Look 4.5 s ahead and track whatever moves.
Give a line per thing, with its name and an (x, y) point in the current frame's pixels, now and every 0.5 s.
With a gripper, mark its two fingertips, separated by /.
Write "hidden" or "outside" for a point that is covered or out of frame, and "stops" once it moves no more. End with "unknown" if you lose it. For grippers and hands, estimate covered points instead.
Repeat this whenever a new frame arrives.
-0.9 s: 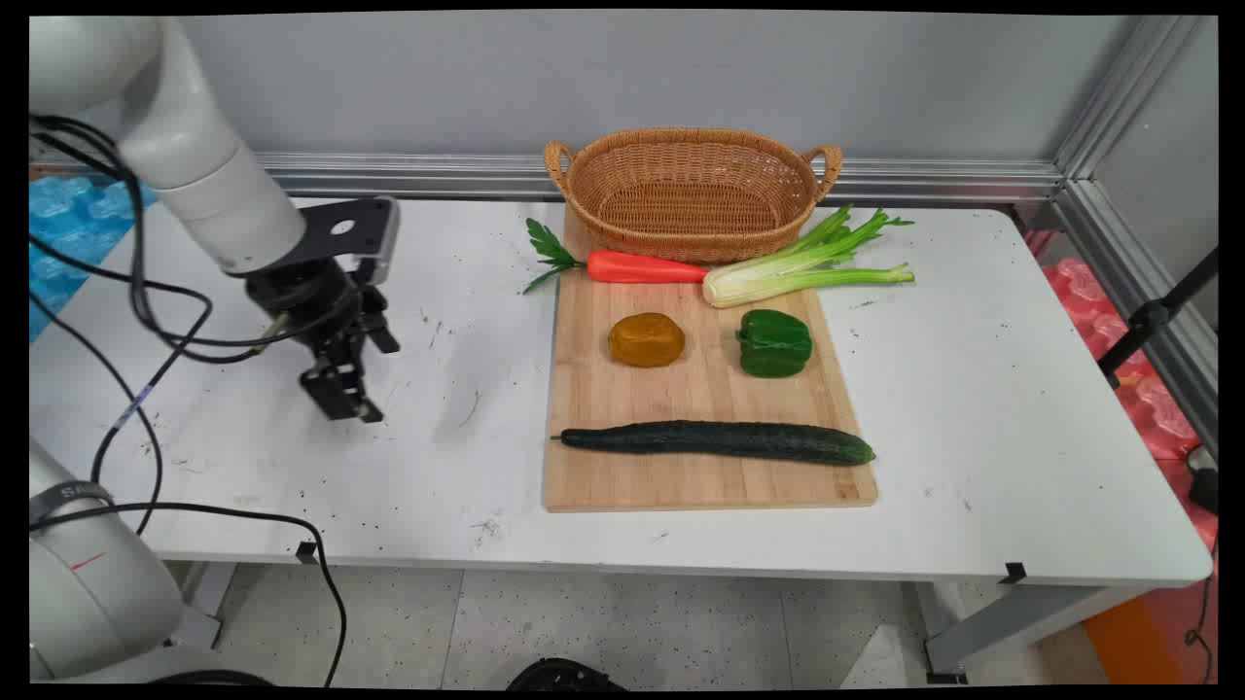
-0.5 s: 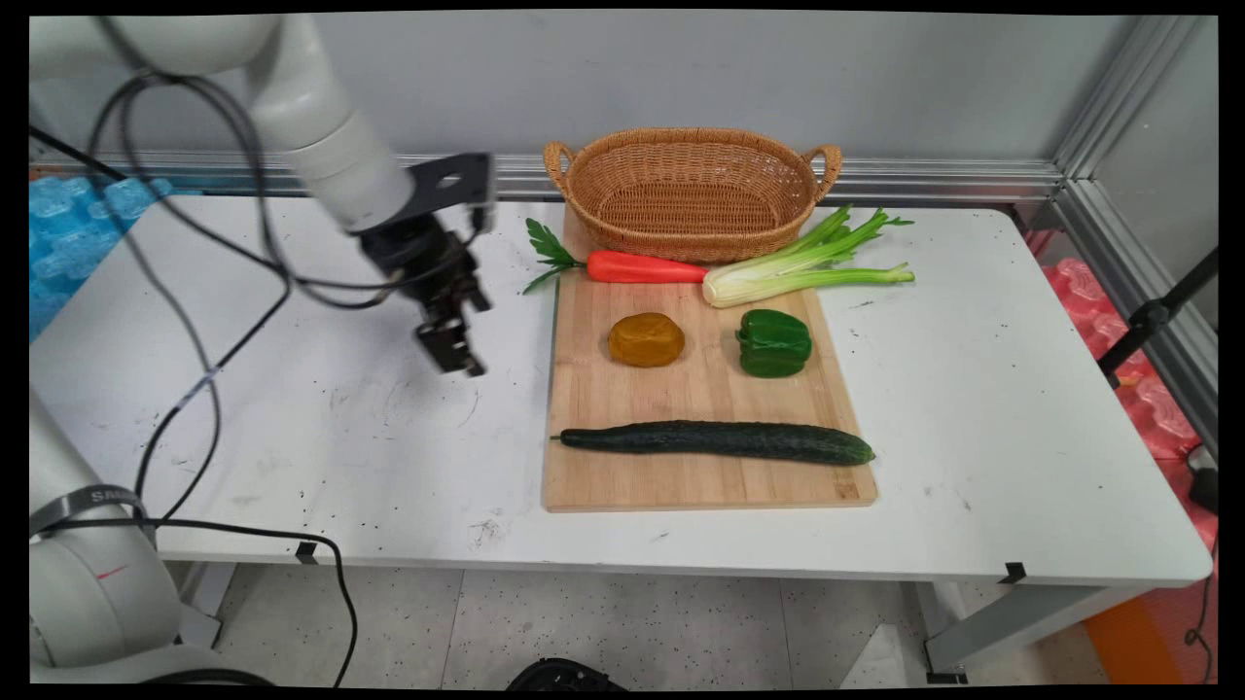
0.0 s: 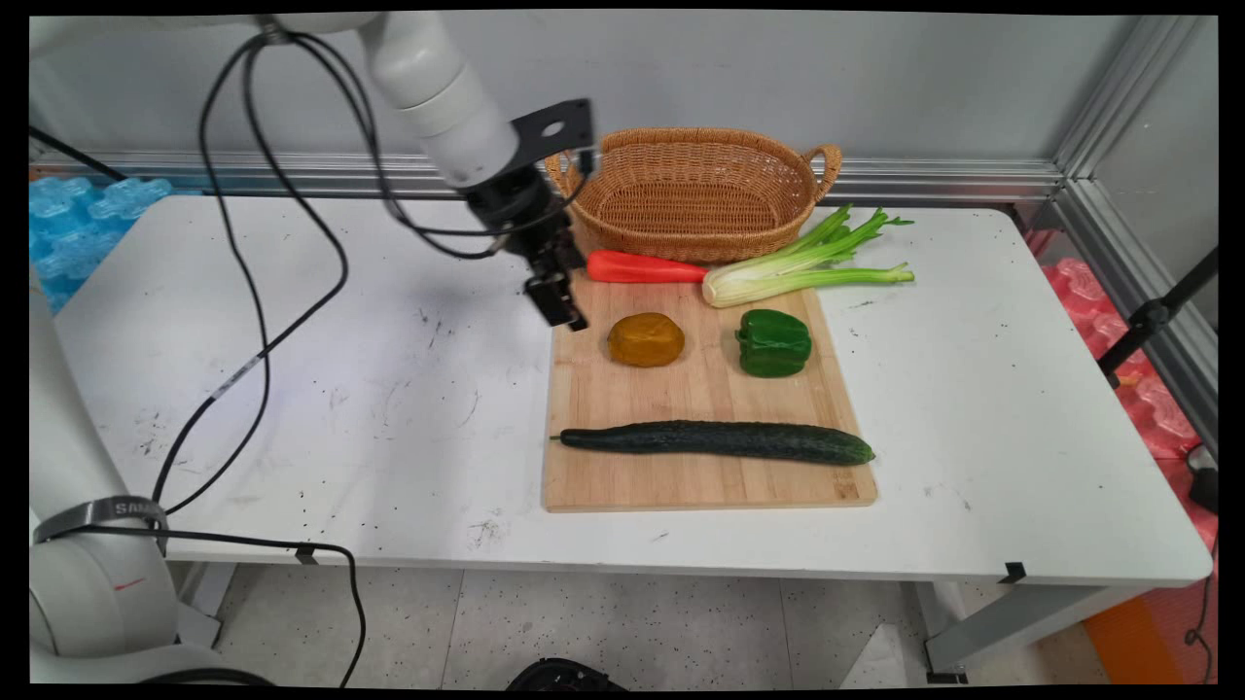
yellow-brown potato: (646, 340) (646, 340) (646, 340) (646, 340) (650, 328) (655, 316) (681, 257) (714, 188) (724, 154) (727, 154)
black robot gripper: (580, 327)/(580, 264) (623, 323)/(622, 261) (634, 339)/(632, 278) (641, 357)/(640, 296) (649, 345)/(646, 296) (656, 331)/(652, 294) (685, 272)/(679, 239) (719, 201)/(712, 172) (728, 167)/(720, 140) (733, 167)/(725, 140)

